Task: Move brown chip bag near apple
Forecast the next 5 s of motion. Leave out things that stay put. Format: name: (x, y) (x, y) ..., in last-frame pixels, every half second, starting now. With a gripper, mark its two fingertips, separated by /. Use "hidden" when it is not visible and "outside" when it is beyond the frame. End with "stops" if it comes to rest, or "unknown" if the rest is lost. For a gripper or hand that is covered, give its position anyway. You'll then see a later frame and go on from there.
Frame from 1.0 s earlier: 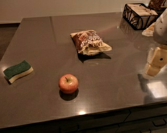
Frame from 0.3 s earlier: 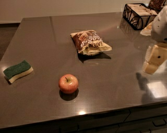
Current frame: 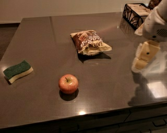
brown chip bag: (89, 43) (89, 43) (89, 43) (89, 43) (89, 43) (88, 42) (88, 42) (88, 43) (90, 48) (90, 53) (90, 57)
robot gripper: (135, 70)/(136, 33) (118, 62)/(128, 30) (104, 54)/(119, 28) (98, 52)/(112, 29) (94, 51)/(106, 34) (92, 50)/(99, 40) (91, 50)/(93, 46) (93, 49)/(94, 47) (96, 52)/(97, 49) (98, 57)/(99, 53) (98, 61)/(98, 56)

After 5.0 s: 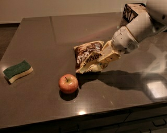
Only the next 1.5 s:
brown chip bag: (90, 57) (89, 58) (89, 58) (88, 54)
robot gripper: (98, 61)/(98, 56) (96, 64)/(96, 58) (95, 64)/(96, 58) (101, 73)/(95, 50)

